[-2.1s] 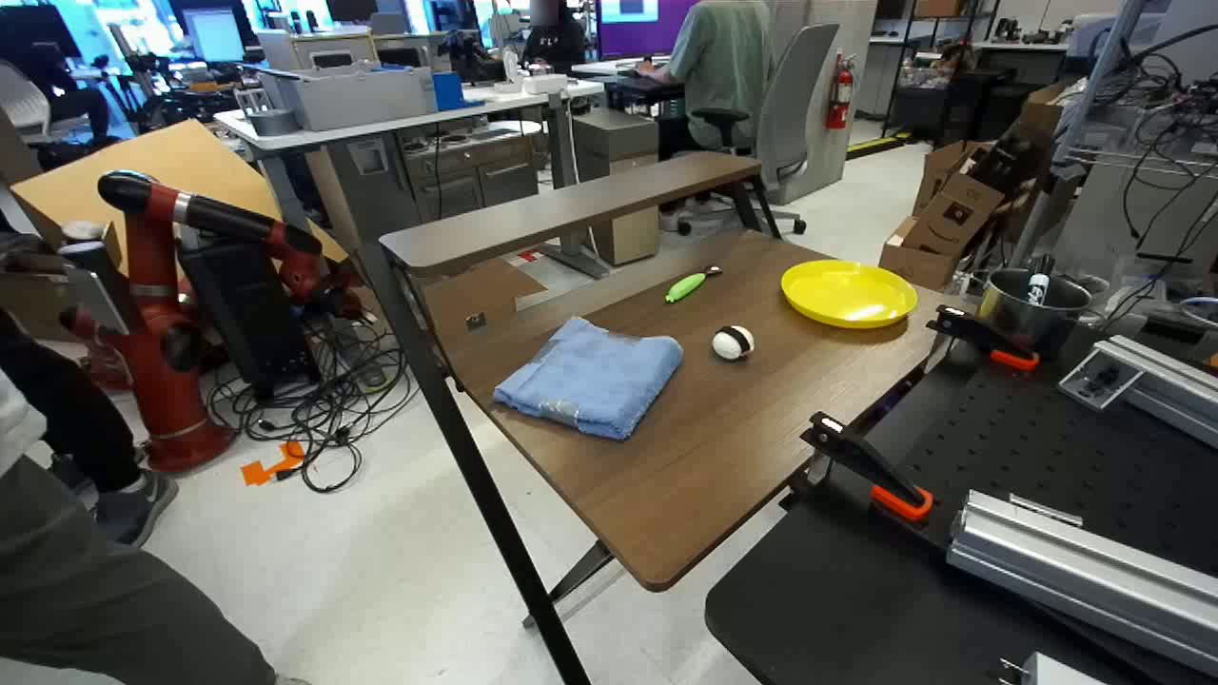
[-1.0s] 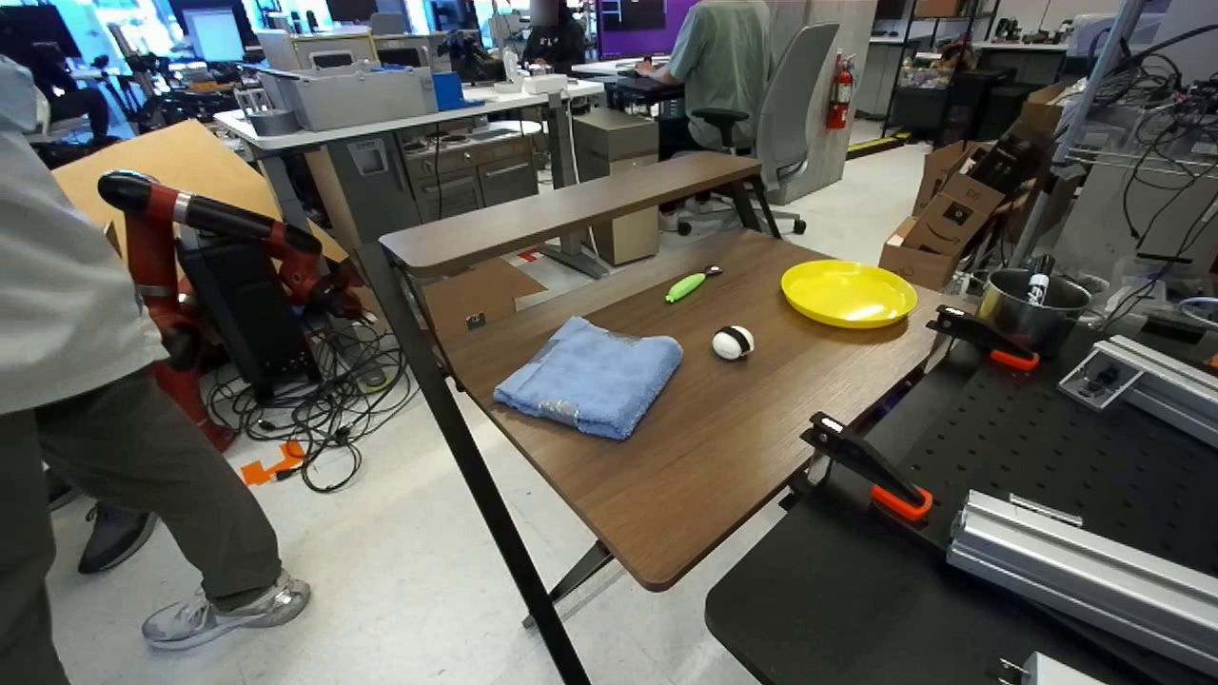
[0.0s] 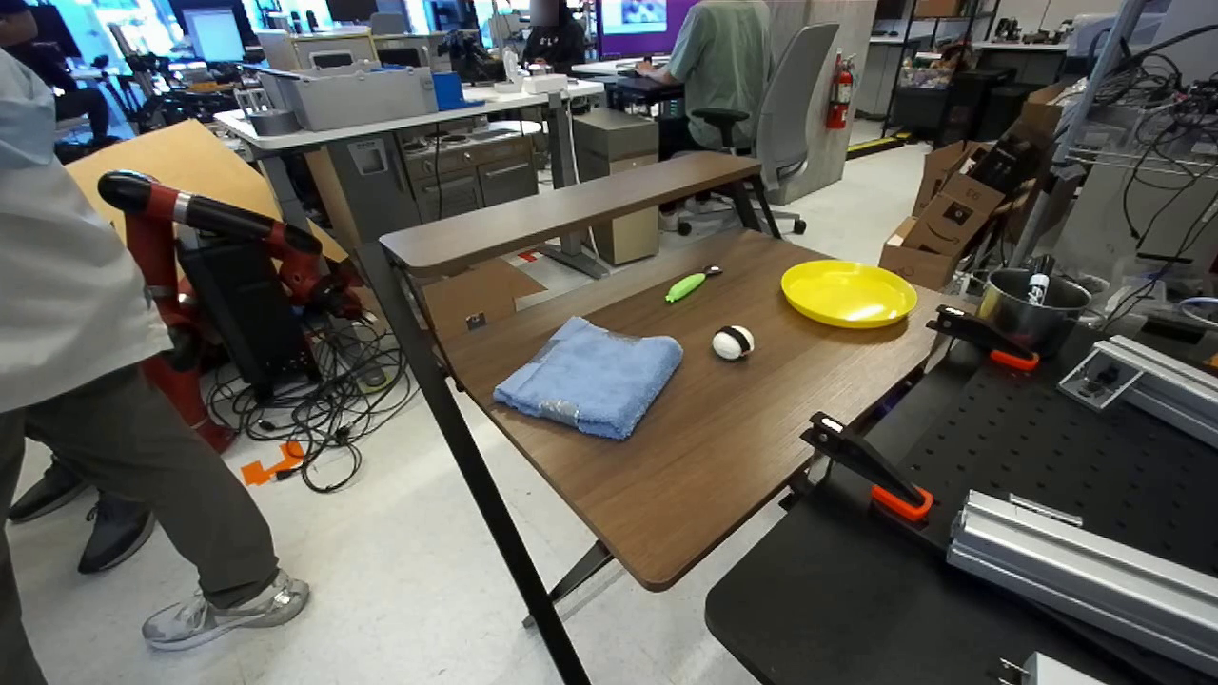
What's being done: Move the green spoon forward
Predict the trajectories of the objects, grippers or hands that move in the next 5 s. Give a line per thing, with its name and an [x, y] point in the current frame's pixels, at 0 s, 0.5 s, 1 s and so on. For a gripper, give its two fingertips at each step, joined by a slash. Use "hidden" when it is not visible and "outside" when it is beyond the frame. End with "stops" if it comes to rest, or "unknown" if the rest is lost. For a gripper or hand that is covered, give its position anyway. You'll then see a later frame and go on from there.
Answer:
gripper: outside outside [973, 16]/[984, 38] [892, 69]/[922, 87] [885, 73]/[916, 89] [880, 76]/[913, 93] [832, 106]/[873, 119] [799, 151]/[838, 162] [778, 183]/[808, 195] stops

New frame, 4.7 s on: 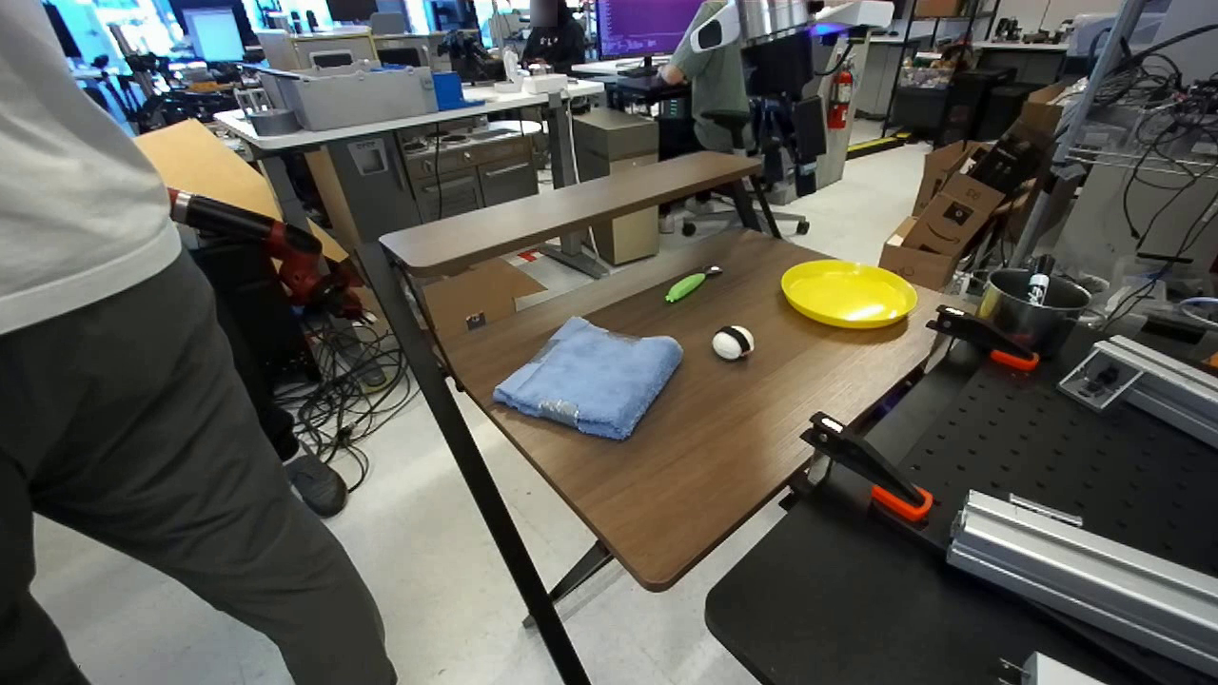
green-handled spoon: [691, 285] [691, 285] [691, 285] [691, 285] [691, 285] [694, 286] [696, 287] [699, 288] [713, 294] [726, 301] [729, 322]
gripper: [778, 181]/[807, 193] [763, 184]/[792, 201] [731, 214]/[761, 240] [711, 240]/[744, 267] [688, 253]/[719, 279] [687, 276]/[710, 294] [692, 286]/[699, 292] [692, 286]/[700, 291] [704, 289]/[714, 293] [723, 287]/[735, 291] [729, 325]/[745, 329]

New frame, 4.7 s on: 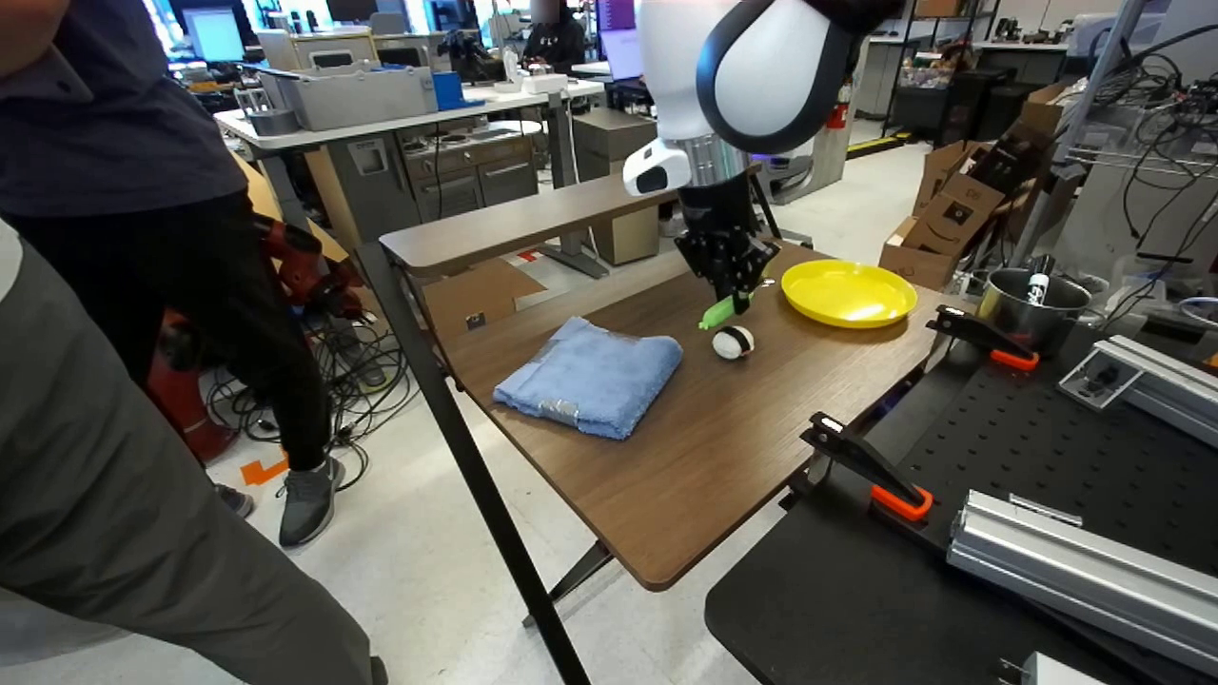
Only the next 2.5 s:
green-handled spoon: [733, 304] [725, 338] [718, 371] [718, 397] [718, 407] [719, 408]
gripper: [727, 304]/[741, 308] [726, 341]/[743, 345] [711, 368]/[729, 373] [710, 396]/[728, 400] [707, 406]/[726, 411] [682, 395]/[738, 409]

